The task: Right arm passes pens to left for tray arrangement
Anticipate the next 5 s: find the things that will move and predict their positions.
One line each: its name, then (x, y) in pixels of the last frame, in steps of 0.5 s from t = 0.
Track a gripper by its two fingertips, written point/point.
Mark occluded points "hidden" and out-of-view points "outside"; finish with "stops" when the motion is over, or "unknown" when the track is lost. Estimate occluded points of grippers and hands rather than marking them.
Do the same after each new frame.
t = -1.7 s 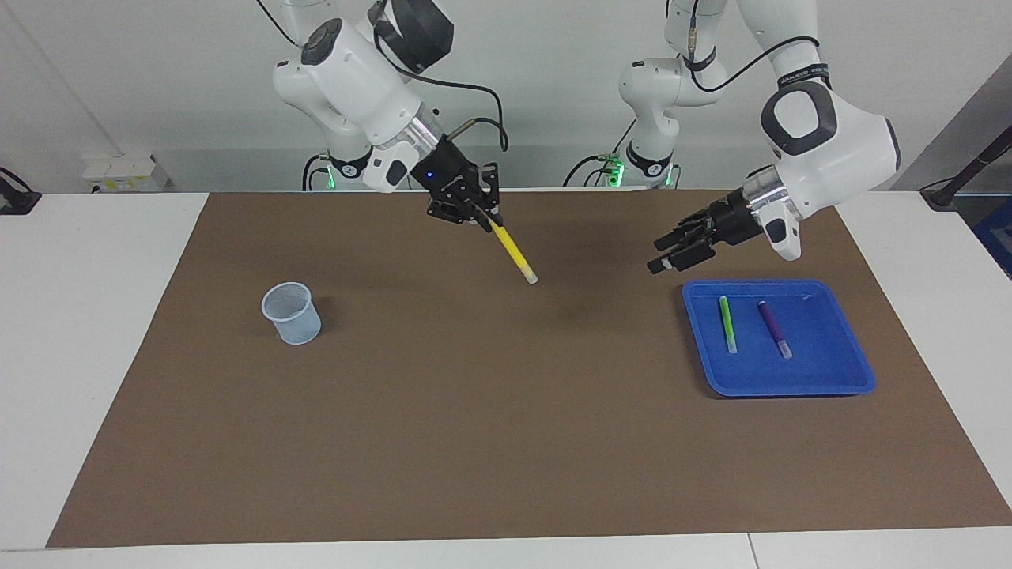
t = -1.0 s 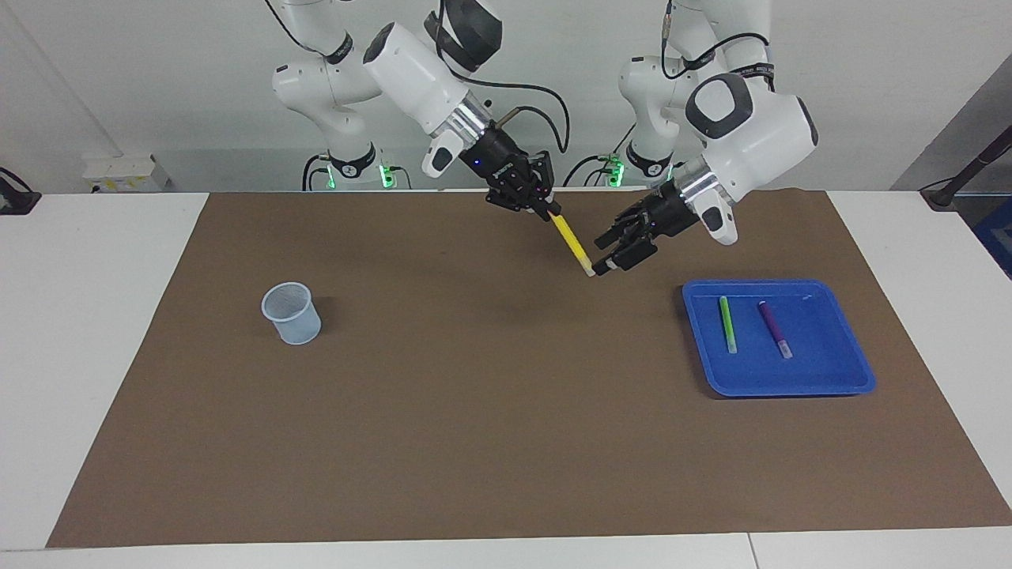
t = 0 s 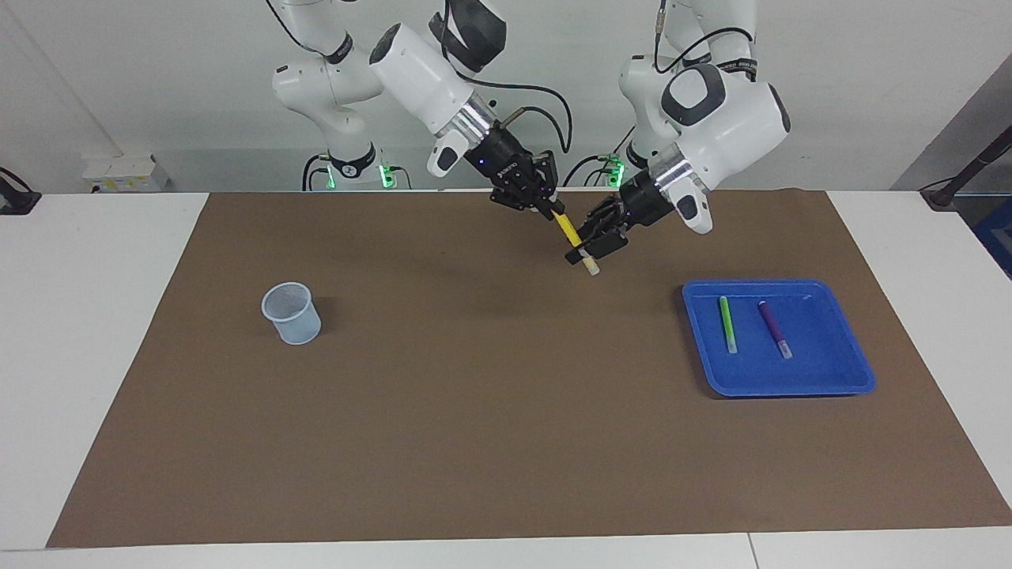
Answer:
yellow pen: (576, 243) (573, 246) (572, 245) (572, 239) (588, 237) (634, 235) (672, 234) (746, 244) (773, 261) (793, 289) (807, 312)
robot's left gripper: (570, 261)/(571, 244) (573, 257)/(573, 243) (571, 253)/(572, 246) (572, 248)/(573, 243) (584, 247)/(584, 242) (633, 243)/(636, 240) (691, 242)/(696, 241) (742, 249)/(748, 249) (769, 269)/(777, 269) (788, 293)/(795, 292) (803, 318)/(810, 317)
robot's right gripper: (554, 217)/(562, 213) (554, 218)/(561, 213) (550, 221)/(557, 217) (549, 221)/(558, 217) (529, 224)/(565, 205) (476, 242)/(517, 219) (412, 243)/(456, 222) (361, 239)/(409, 224) (347, 240)/(395, 226) (309, 254)/(361, 243) (301, 254)/(353, 244)

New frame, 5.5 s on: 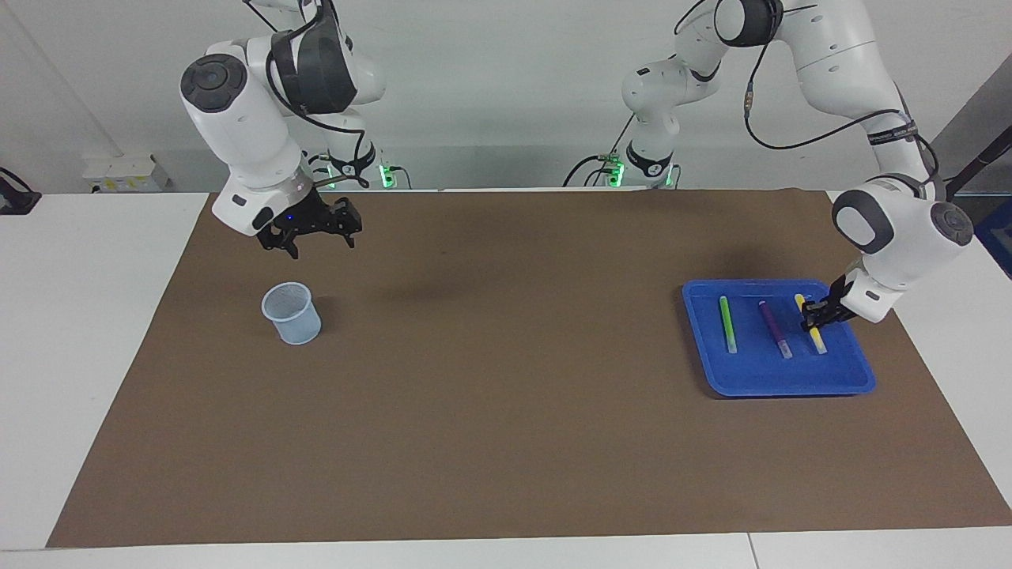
robot's left gripper: (805, 331)/(812, 331) (802, 335)/(811, 334) (790, 336)/(827, 334) (798, 335)/(838, 333) (818, 330)/(861, 329) (829, 316)/(876, 314) (801, 297)/(848, 294) (820, 260)/(872, 258) (790, 235)/(846, 236) (776, 224)/(832, 223) (770, 218)/(823, 216)
robot's right gripper: (297, 255)/(348, 245) (288, 255)/(340, 246) (284, 257)/(337, 248) (278, 254)/(331, 246) (270, 250)/(324, 242) (262, 248)/(317, 241) stops

